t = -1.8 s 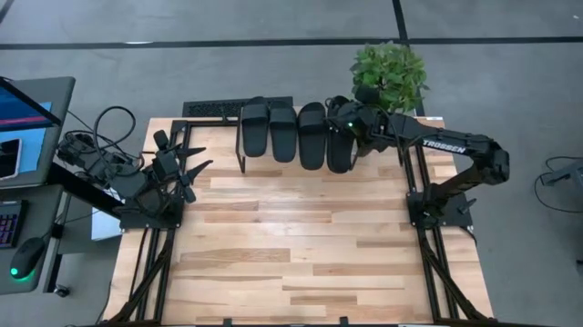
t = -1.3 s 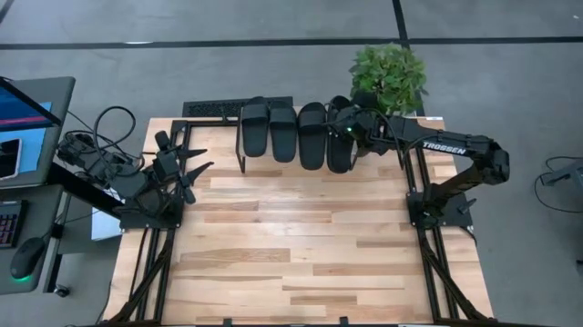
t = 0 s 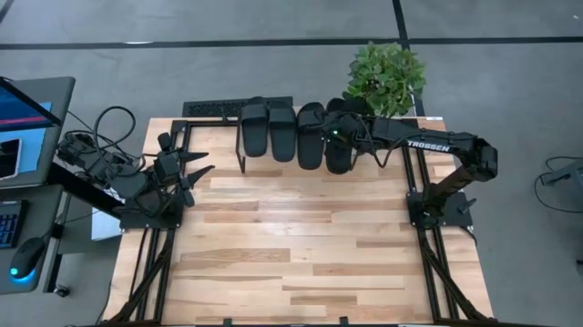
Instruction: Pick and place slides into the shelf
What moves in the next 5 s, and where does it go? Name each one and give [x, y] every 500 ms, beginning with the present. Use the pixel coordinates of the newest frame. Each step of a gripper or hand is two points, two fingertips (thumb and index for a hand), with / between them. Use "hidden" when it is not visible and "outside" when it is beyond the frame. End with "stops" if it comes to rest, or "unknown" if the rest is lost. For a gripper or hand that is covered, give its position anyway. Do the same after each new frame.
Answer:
robot's left gripper: [210, 154]/[214, 164] [210, 154]/[214, 164] [210, 154]/[214, 165] [210, 155]/[214, 166] [209, 156]/[214, 166] [210, 156]/[214, 167] [209, 157]/[213, 167] [210, 159]/[214, 169] [202, 152]/[207, 161] [193, 148]/[197, 157] [193, 149]/[197, 158]
robot's right gripper: [334, 125]/[334, 125] [334, 125]/[334, 125] [331, 124]/[331, 124] [330, 119]/[330, 119] [318, 110]/[320, 106] [326, 65]/[327, 64] [300, 93]/[300, 93] [313, 136]/[313, 136] [300, 150]/[300, 150] [278, 168]/[278, 168] [263, 169]/[263, 169]

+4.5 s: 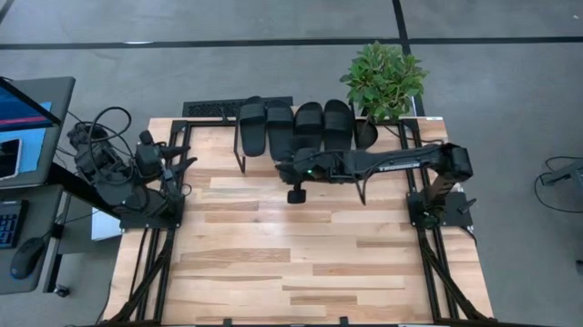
robot's left gripper: [193, 148]/[197, 157] [193, 149]/[197, 158] [198, 156]/[203, 166] [235, 169]/[236, 177] [255, 152]/[255, 152] [266, 157]/[266, 157] [260, 154]/[260, 154] [250, 155]/[250, 155] [259, 151]/[259, 151] [281, 159]/[281, 159] [288, 159]/[288, 159]
robot's right gripper: [278, 168]/[278, 168] [263, 169]/[263, 169] [269, 163]/[269, 163] [310, 152]/[310, 152] [343, 153]/[343, 153] [340, 158]/[340, 158] [345, 157]/[345, 157] stops

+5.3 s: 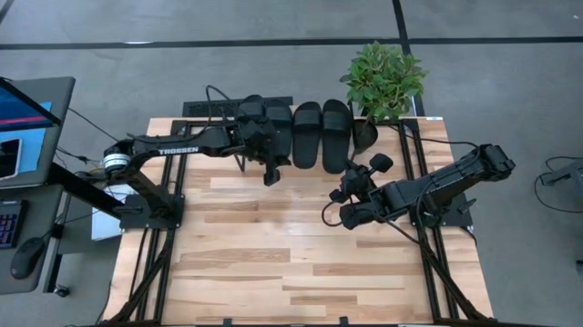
robot's left gripper: [290, 162]/[290, 162] [281, 159]/[281, 159] [282, 157]/[282, 157] [246, 153]/[246, 153] [196, 149]/[196, 149] stops
robot's right gripper: [345, 158]/[345, 158] [345, 158]/[345, 158] [345, 157]/[345, 157] [324, 159]/[324, 159] [316, 154]/[316, 154] [319, 156]/[319, 156] [311, 158]/[311, 158] [317, 142]/[317, 142] [329, 122]/[329, 122] [333, 125]/[333, 125] [328, 120]/[328, 120]

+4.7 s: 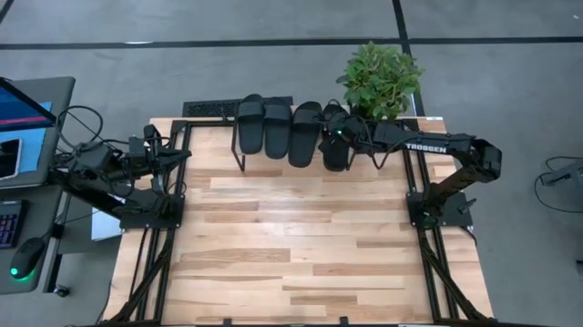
robot's left gripper: [193, 152]/[193, 152] [192, 150]/[192, 150] [171, 144]/[171, 144] [202, 181]/[202, 181] [215, 198]/[215, 198] [213, 200]/[213, 200] [219, 209]/[219, 209] stops
robot's right gripper: [333, 125]/[333, 125] [320, 119]/[320, 119] [333, 138]/[333, 138] [348, 190]/[348, 190] [354, 207]/[354, 207] [371, 213]/[371, 213] stops

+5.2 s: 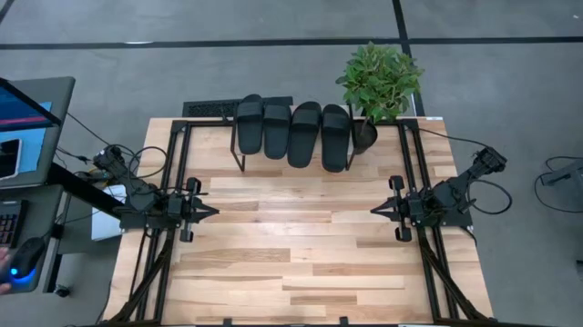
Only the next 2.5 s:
human hand: [10, 286]/[8, 255] [19, 280]/[22, 246] [23, 281]/[20, 249] [24, 279]/[21, 249] stops

